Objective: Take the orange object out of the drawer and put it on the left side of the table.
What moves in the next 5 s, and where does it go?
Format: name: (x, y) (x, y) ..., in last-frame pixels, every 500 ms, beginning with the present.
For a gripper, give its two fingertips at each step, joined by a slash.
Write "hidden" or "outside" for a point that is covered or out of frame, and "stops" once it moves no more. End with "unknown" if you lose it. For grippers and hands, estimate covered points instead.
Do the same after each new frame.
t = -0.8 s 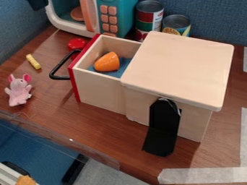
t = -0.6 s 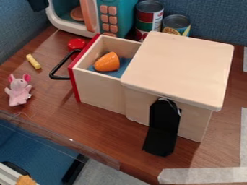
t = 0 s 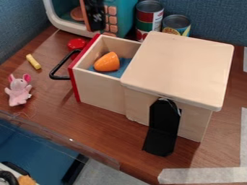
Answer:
orange toy carrot piece: (108, 63) (108, 63) (107, 63) (107, 63) (108, 64) (106, 63) (101, 44) (71, 42) (40, 39) (29, 45) (38, 50)
black robot gripper: (98, 30)/(93, 17) (110, 57)/(105, 41) (113, 68)/(108, 51) (116, 75)/(108, 55) (117, 76)/(110, 57) (115, 71)/(108, 57) (113, 51)/(105, 39) (81, 46)/(73, 36) (48, 41)/(40, 33) (36, 46)/(27, 38) (45, 51)/(36, 43)

